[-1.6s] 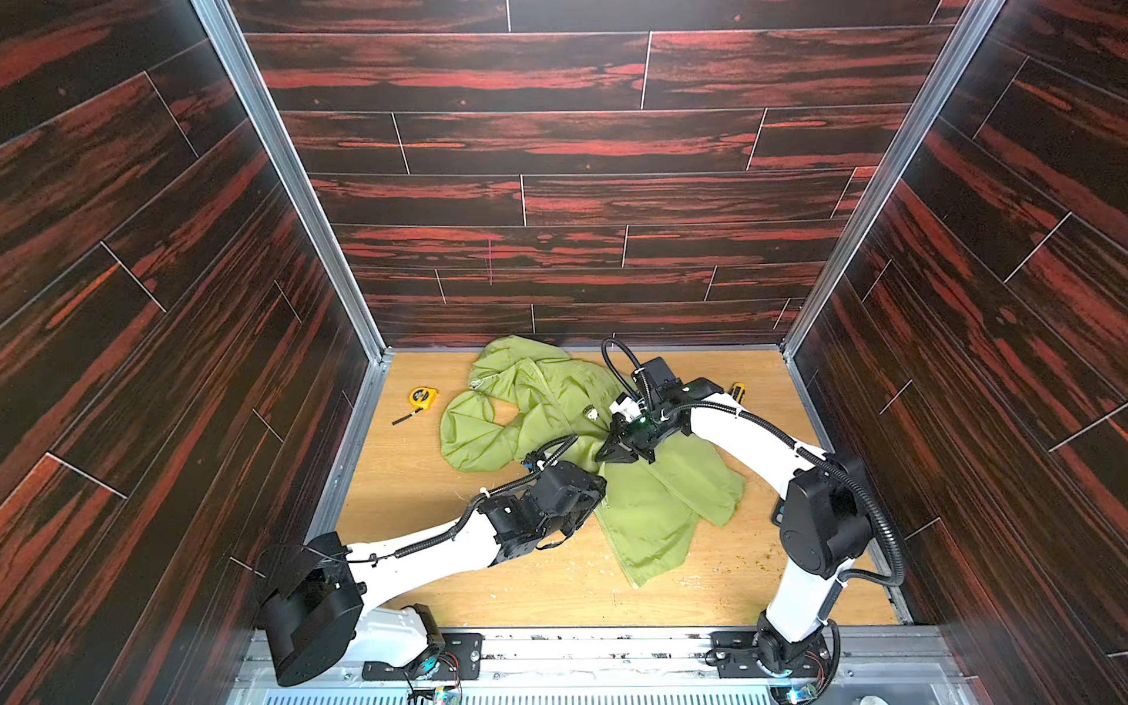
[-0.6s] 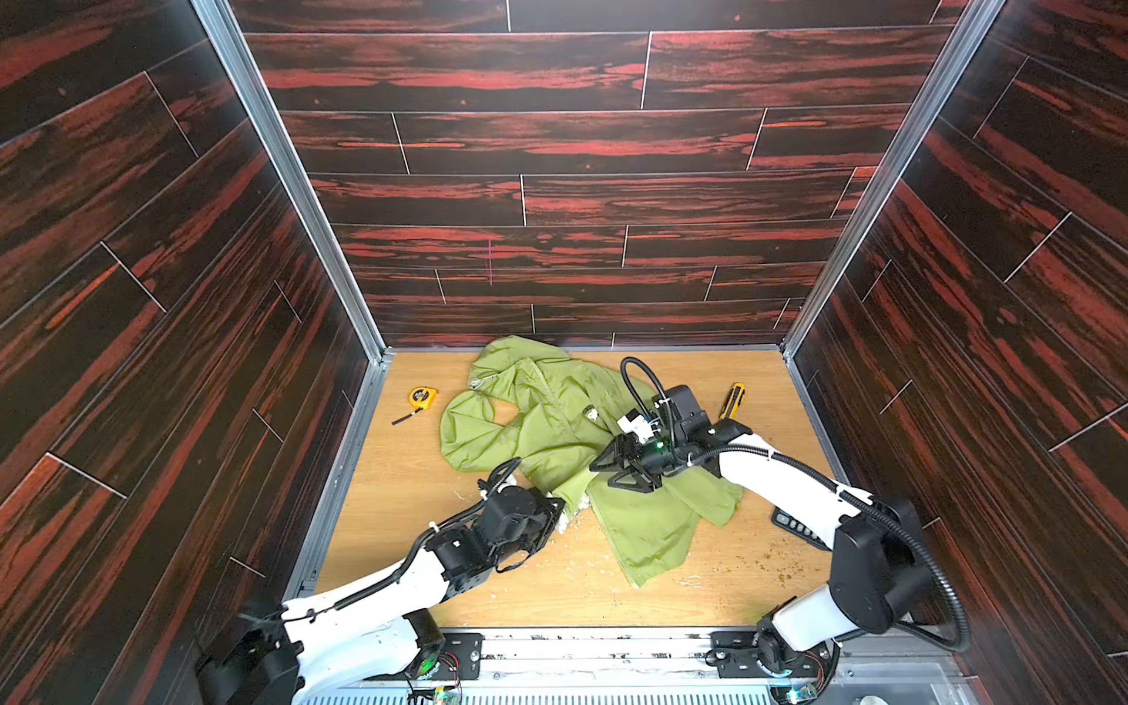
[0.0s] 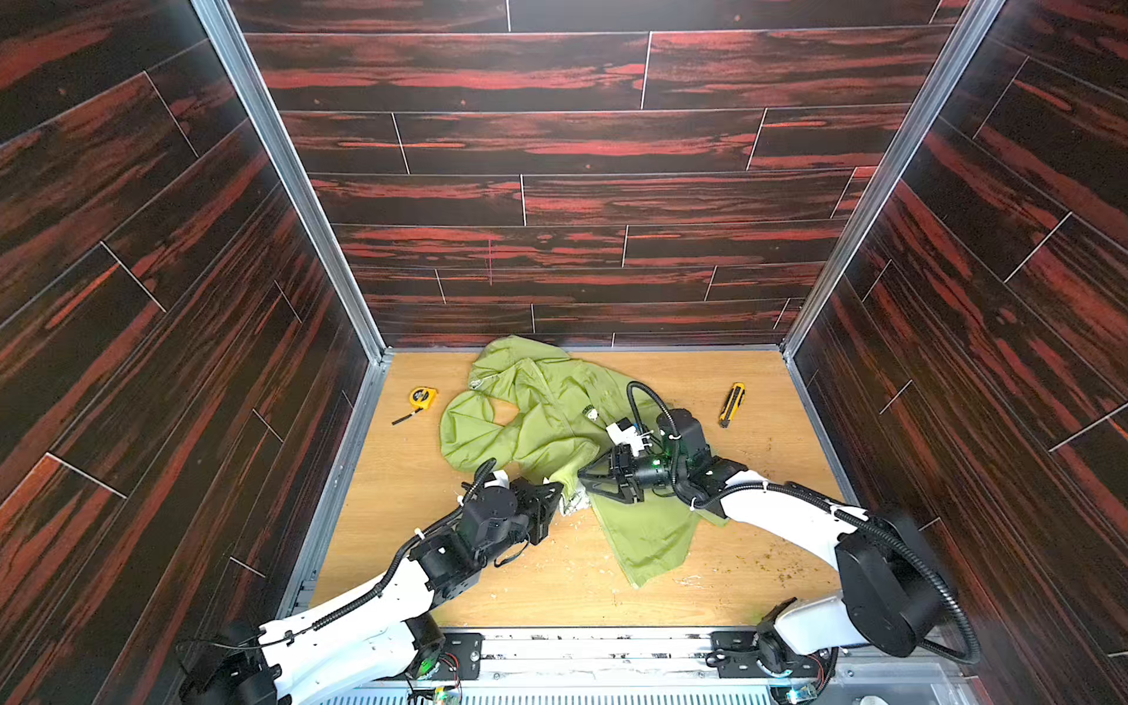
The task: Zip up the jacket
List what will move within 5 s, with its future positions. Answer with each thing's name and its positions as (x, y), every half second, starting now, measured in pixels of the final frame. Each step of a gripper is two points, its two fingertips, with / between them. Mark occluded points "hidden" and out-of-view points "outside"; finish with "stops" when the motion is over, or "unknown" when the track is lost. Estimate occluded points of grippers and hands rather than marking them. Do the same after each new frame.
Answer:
robot's left gripper: (562, 487)/(562, 487) (565, 478)/(565, 477) (566, 478)/(566, 477) (566, 477)/(566, 477) (566, 477)/(566, 477) (560, 488)/(559, 477) (571, 506)/(572, 475) (585, 494)/(586, 473) (594, 491)/(596, 477) (592, 490)/(592, 489) (592, 489)/(592, 488)
robot's right gripper: (578, 474)/(586, 487) (572, 474)/(579, 490) (562, 463)/(566, 480) (569, 467)/(571, 481) (573, 470)/(574, 477) (573, 475)/(573, 476) (577, 479)/(577, 479) (586, 495)/(586, 495) (590, 502)/(590, 502) (591, 501)/(591, 501) (592, 480)/(597, 489)

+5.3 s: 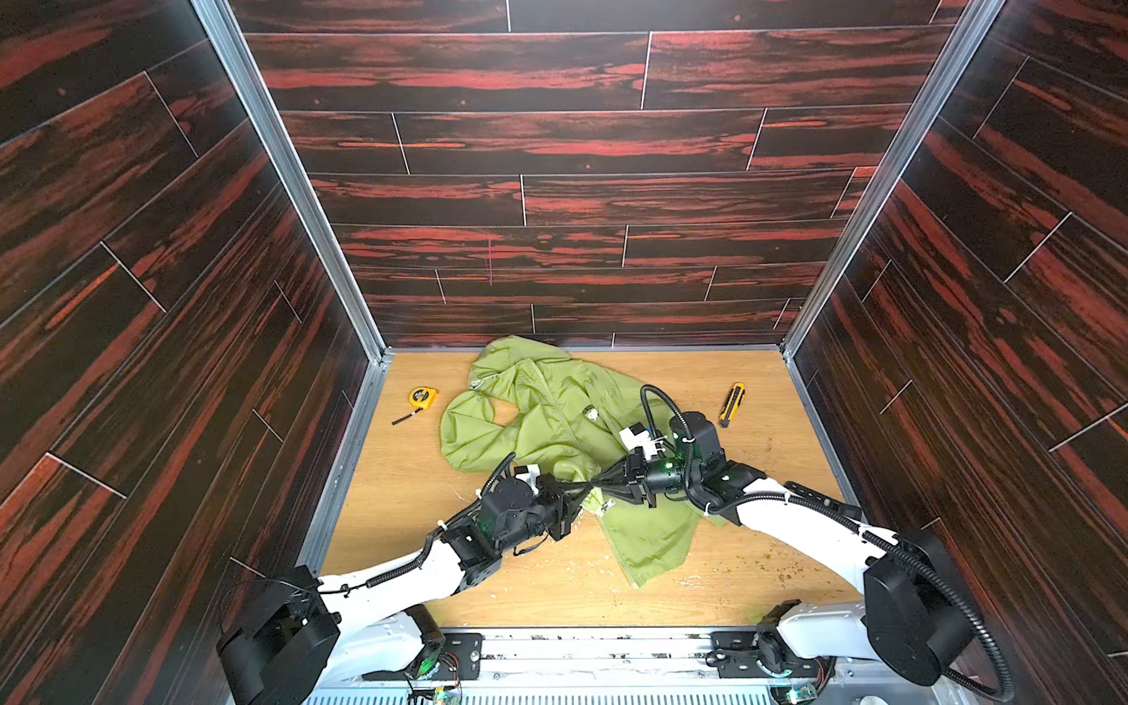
robot's left gripper: (592, 489)/(592, 488) (591, 501)/(594, 480) (606, 497)/(610, 485) (602, 505)/(607, 493) (602, 501)/(605, 493) (607, 498)/(608, 495) (613, 497)/(614, 495) (610, 495)/(611, 495) (609, 489)/(610, 488) stops
robot's right gripper: (591, 482)/(594, 487) (595, 478)/(595, 478) (596, 476)/(596, 477) (600, 477)/(600, 477) (600, 478)/(600, 478) (600, 478)/(600, 479) (600, 478)/(601, 478) (601, 476)/(604, 481) (612, 474)/(616, 481) stops

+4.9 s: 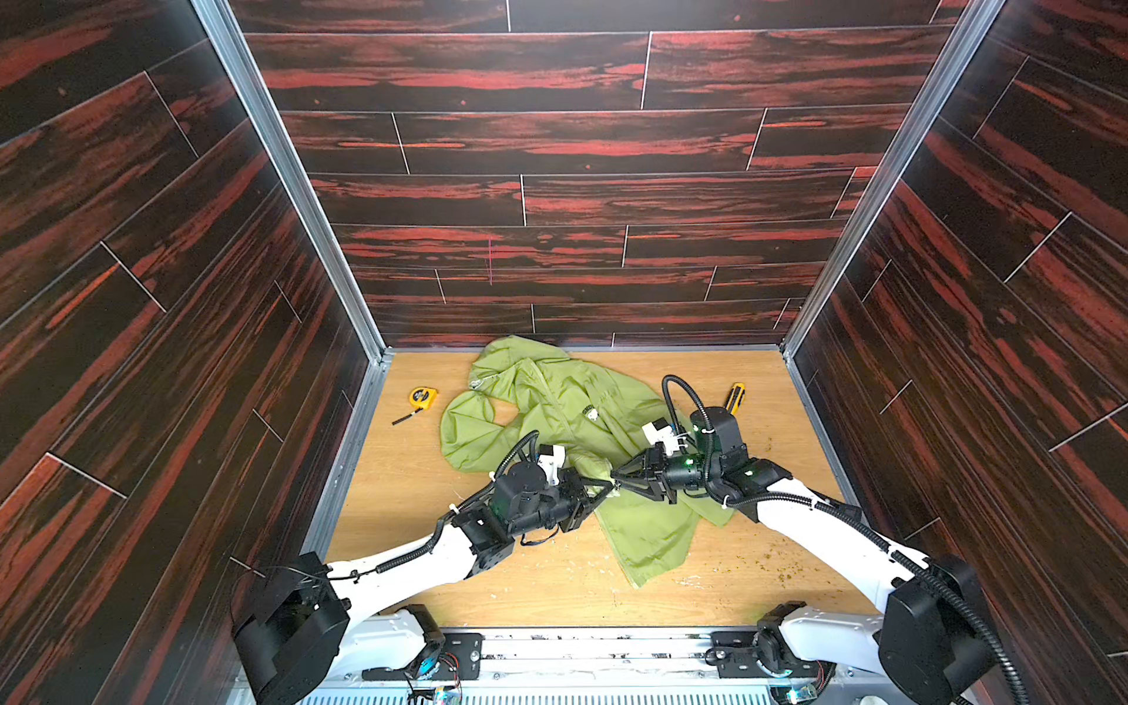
robot's left gripper: (612, 488)/(613, 487) (615, 487)/(615, 487) (617, 487)/(618, 487) (579, 497)/(579, 496) (563, 510)/(563, 510) stops
robot's right gripper: (611, 474)/(616, 482) (615, 473)/(619, 479) (613, 470)/(617, 475) (642, 509)/(654, 521) (663, 572)/(679, 593) (643, 549)/(654, 566) (634, 559)/(643, 568) (630, 568)/(636, 573) (631, 573)/(636, 576) (631, 577)/(635, 579) (636, 580)/(636, 581)

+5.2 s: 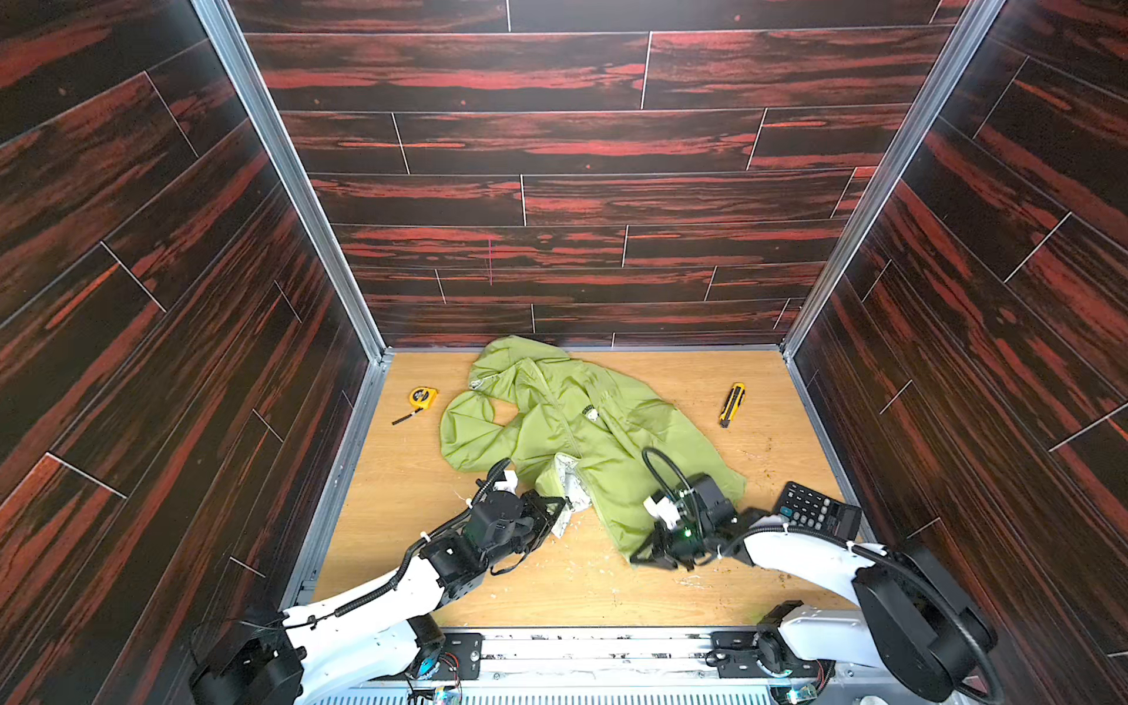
green jacket with white lining: (590, 444) (580, 430) (580, 430) (583, 428) (588, 424) (592, 423) (599, 423) stops
robot's left gripper: (563, 502)/(563, 502) (554, 455)/(555, 454) (560, 422)/(561, 422) (612, 388)/(612, 387) (614, 377)/(615, 377) (621, 368)/(622, 368) (621, 367)/(622, 367) (620, 362)/(620, 362) (625, 352)/(625, 352) stops
robot's right gripper: (631, 561)/(632, 562) (631, 447)/(632, 447) (637, 399)/(638, 399) (619, 379)/(619, 380) (628, 369)/(629, 369) (626, 349)/(627, 349) (641, 345)/(641, 345) stops

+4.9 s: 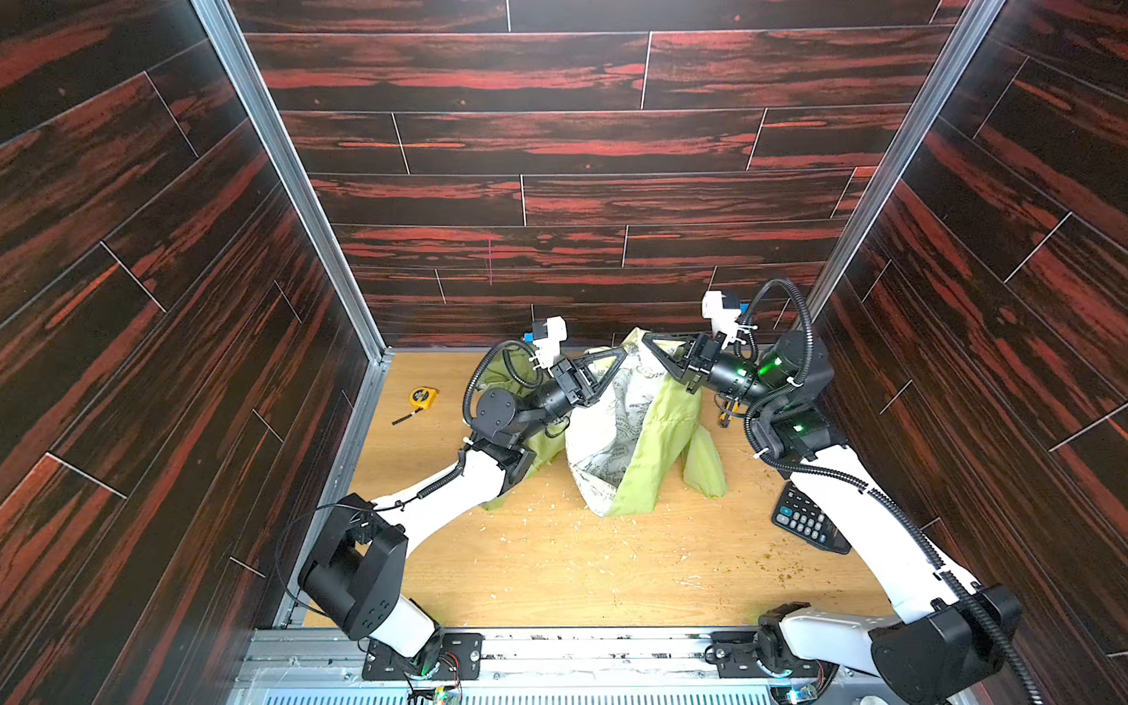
green jacket with white lining: (604, 423) (604, 423) (604, 423) (605, 425) (606, 430) (606, 430) (606, 433) (606, 435) (610, 442) stops
robot's left gripper: (627, 353)/(627, 353) (627, 352)/(627, 352) (628, 353)/(627, 353) (627, 353)/(627, 353) (627, 353)/(627, 353) (629, 359)/(629, 359) (626, 358)/(626, 358) (624, 359)/(624, 359) (616, 376)/(616, 375) (607, 371)/(607, 371) (607, 372)/(607, 372)
robot's right gripper: (644, 337)/(644, 338) (644, 335)/(644, 336) (641, 335)/(641, 335) (638, 337)/(638, 337) (638, 348)/(638, 348) (645, 351)/(645, 352) (640, 359)/(640, 359) (638, 362)/(638, 362) (630, 379)/(630, 379) (626, 385)/(626, 385) (624, 390)/(624, 390)

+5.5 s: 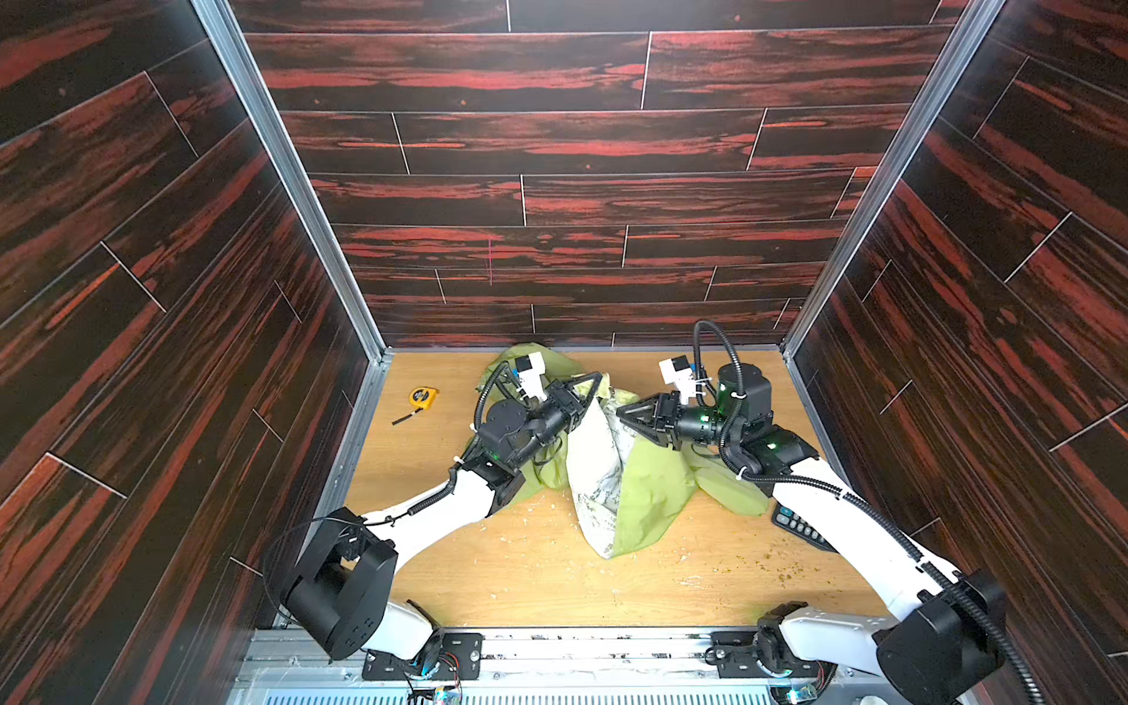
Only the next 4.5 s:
robot's left gripper: (601, 376)/(601, 376) (601, 389)/(601, 389) (595, 401)/(595, 401) stops
robot's right gripper: (618, 411)/(621, 418) (650, 408)/(660, 410) (608, 428)/(625, 422) (593, 439)/(612, 428) (590, 443)/(608, 432) (596, 437)/(609, 430) stops

